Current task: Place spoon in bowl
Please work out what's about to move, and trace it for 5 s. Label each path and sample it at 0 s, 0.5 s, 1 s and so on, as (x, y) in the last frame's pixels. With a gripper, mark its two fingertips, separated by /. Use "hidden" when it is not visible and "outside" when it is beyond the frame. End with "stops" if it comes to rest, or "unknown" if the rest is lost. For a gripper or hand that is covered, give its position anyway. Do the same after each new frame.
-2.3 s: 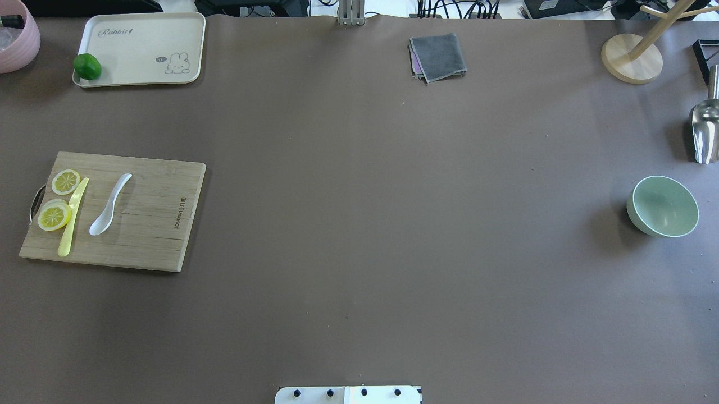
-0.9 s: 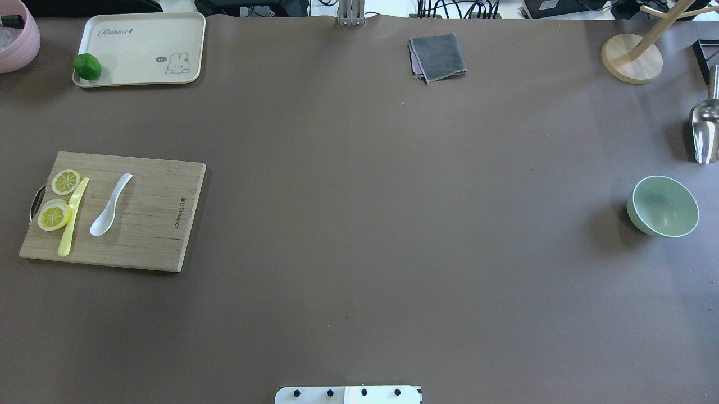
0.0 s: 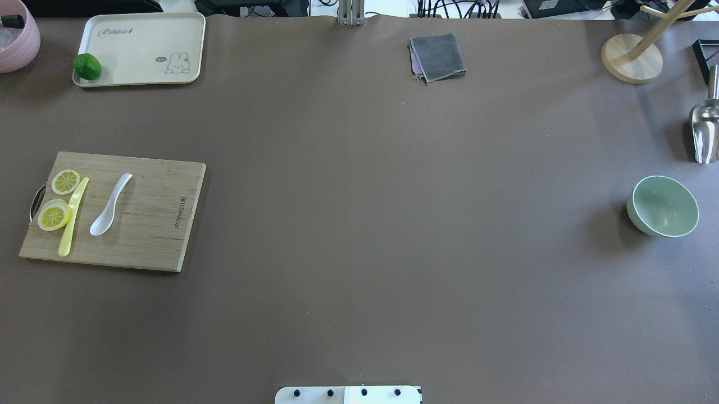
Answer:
pale green bowl: (663, 206) (663, 206) (663, 206) (663, 206) (663, 206) (611, 195) (553, 184) (465, 200) (397, 218) (371, 230) (350, 240)
white soup spoon: (109, 208) (109, 208) (109, 208) (109, 208) (109, 208) (109, 208) (109, 208) (109, 208) (110, 208) (113, 208) (140, 202)
robot's left gripper: outside outside (13, 166)/(51, 174) (21, 165)/(60, 171) (20, 161)/(59, 168) (29, 162)/(68, 169) (75, 173)/(111, 185) (98, 181)/(127, 192) (104, 187)/(125, 194) (116, 194)/(122, 196) (141, 181)/(148, 183)
robot's right gripper: outside outside (695, 182)/outside (679, 193)/(710, 190) (673, 200)/(690, 197) (667, 193)/(668, 192) (573, 184)/(575, 184) (482, 203)/(483, 203) (424, 224)/(426, 224) (394, 239)/(396, 239) (373, 245)/(376, 245)

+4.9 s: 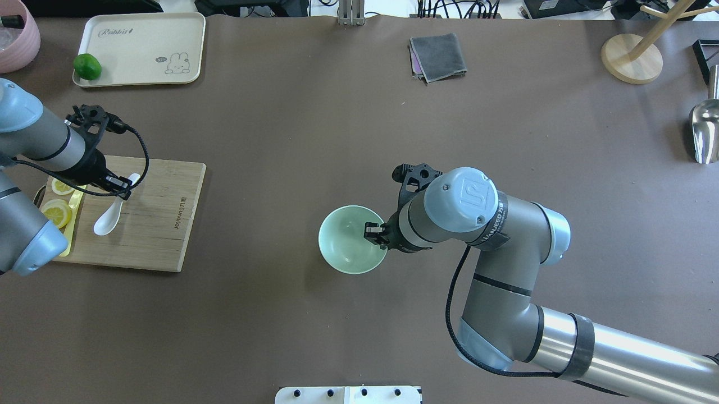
white soup spoon: (115, 208) (200, 189) (277, 208) (324, 223) (345, 230) stops
robot's left gripper: (126, 189)/(132, 191) (200, 171)/(207, 172) (298, 200)/(305, 200) (334, 220)/(347, 222) (306, 188)/(347, 193) (172, 125)/(208, 135) outside/(5, 137) outside outside outside outside
robot's right gripper: (378, 245)/(380, 245) (370, 233)/(383, 236) (460, 187)/(500, 196) (527, 181)/(568, 188) (551, 174)/(592, 182) (641, 161)/(682, 164) outside outside outside stops

